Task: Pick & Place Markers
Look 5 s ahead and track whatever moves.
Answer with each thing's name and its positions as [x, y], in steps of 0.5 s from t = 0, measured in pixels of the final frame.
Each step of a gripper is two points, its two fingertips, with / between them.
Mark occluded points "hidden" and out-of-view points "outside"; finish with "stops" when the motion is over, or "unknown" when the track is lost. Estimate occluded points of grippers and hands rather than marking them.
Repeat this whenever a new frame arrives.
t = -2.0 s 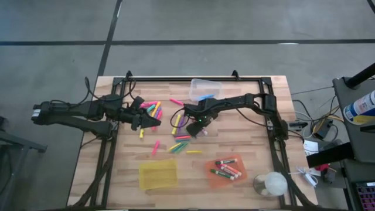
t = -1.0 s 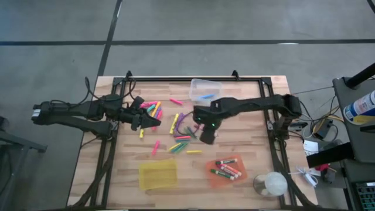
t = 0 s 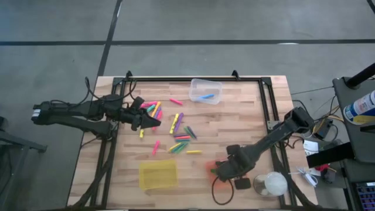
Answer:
pink dry-erase marker: [230, 175] [227, 176] [226, 181] stops
yellow highlighter: [174, 124] [174, 124] [174, 124] [174, 124] [174, 124] [174, 124] [174, 124] [174, 124] [172, 123] [180, 111] [190, 97]
robot's left gripper: [161, 123]/[160, 124] [160, 123]/[160, 124] [160, 123]/[160, 124] [154, 121]/[157, 122] [163, 120]/[166, 121] [172, 115]/[175, 117] [172, 120]/[175, 122] [172, 121]/[175, 123] [172, 121]/[174, 122] [178, 115]/[179, 116] [191, 90]/[192, 91]
robot's right gripper: [236, 171]/[235, 169] [238, 171]/[237, 166] [234, 164]/[234, 158] [214, 137]/[217, 132] [204, 118]/[207, 114] [210, 107]/[213, 104] [218, 102]/[220, 99] [218, 102]/[220, 99] [218, 102]/[220, 99] [218, 100]/[220, 97] [218, 99]/[219, 96]

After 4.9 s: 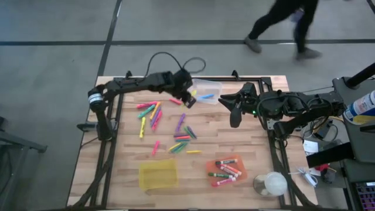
yellow highlighter: [189, 98] [195, 93] [201, 87] [203, 87] [203, 90] stops
purple highlighter: [180, 123] [180, 123] [180, 123] [179, 122] [177, 122] [177, 122] [180, 123] [178, 122] [176, 121] [178, 119] [182, 112]
robot's left gripper: [190, 97]/[191, 98] [198, 79]/[199, 80] [206, 80]/[207, 82] [205, 85]/[206, 87] [200, 84]/[203, 86] [179, 99]/[183, 102] [178, 116]/[182, 119] [175, 119]/[179, 122] [173, 121]/[177, 124] [176, 122]/[177, 123] [183, 115]/[184, 116]

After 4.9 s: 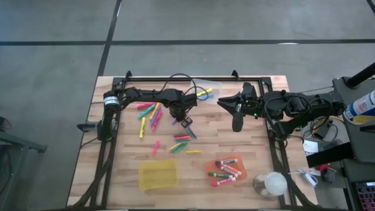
purple highlighter: [180, 117] [192, 94] [199, 86] [202, 87] [205, 87] stops
robot's left gripper: [179, 118]/[180, 119] [194, 96]/[195, 97] [201, 82]/[202, 83] [202, 80]/[204, 83] [196, 82]/[200, 85] [174, 96]/[178, 99] [166, 109]/[170, 111] [157, 116]/[162, 118] [160, 118]/[165, 120] [160, 119]/[164, 121] [154, 121]/[159, 124]
robot's right gripper: [217, 102]/[218, 100] [217, 102]/[218, 100] [217, 101]/[218, 99] [217, 102]/[218, 100] [217, 102]/[218, 100] [217, 102]/[218, 100] [217, 103]/[218, 101] [217, 103]/[218, 101] [217, 103]/[218, 101] [213, 107]/[214, 105] [212, 108]/[212, 106]

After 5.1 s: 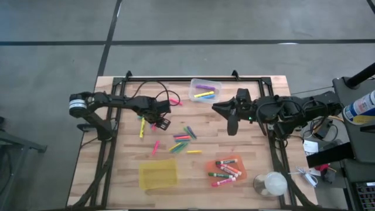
pink highlighter: [157, 120] [158, 121] [159, 121] [160, 120] [172, 110] [190, 95] [200, 86] [203, 82] [203, 84] [204, 86] [204, 89]
robot's left gripper: [155, 121]/[160, 124] [155, 122]/[160, 124] [155, 123]/[159, 126] [158, 124]/[159, 125] [169, 115]/[171, 117] [185, 96]/[186, 98] [198, 87]/[200, 89] [200, 84]/[201, 86] [201, 81]/[203, 84] [191, 87]/[195, 90] [176, 101]/[179, 104]

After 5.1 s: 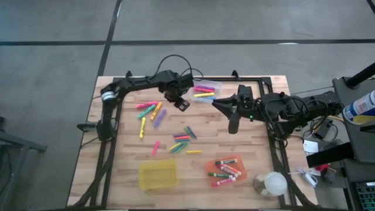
purple highlighter: [159, 118] [159, 118] [158, 118] [159, 118] [159, 118] [159, 117] [165, 114] [184, 98] [202, 85] [204, 86] [203, 88]
robot's left gripper: [174, 102]/[177, 105] [163, 109]/[167, 112] [157, 115]/[161, 117] [160, 115]/[164, 117] [157, 117]/[161, 119] [158, 117]/[161, 119] [165, 115]/[166, 115] [182, 99]/[183, 100] [202, 85]/[204, 87] [203, 82]/[204, 84] [200, 83]/[203, 87]

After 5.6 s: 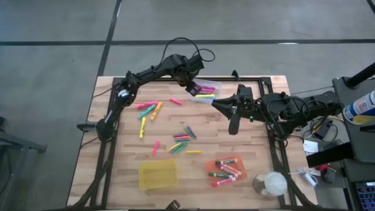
orange highlighter: [156, 111] [156, 111] [156, 111] [156, 111] [156, 111] [156, 111] [157, 111] [160, 112] [171, 116] [182, 121] [191, 125]
robot's left gripper: [186, 85]/[190, 89] [175, 88]/[179, 91] [160, 97]/[165, 99] [152, 107]/[157, 109] [154, 109]/[158, 110] [153, 109]/[158, 110] [153, 112]/[157, 113] [156, 112]/[159, 113] [163, 108]/[163, 108] [168, 111]/[168, 111] [166, 111]/[170, 112]

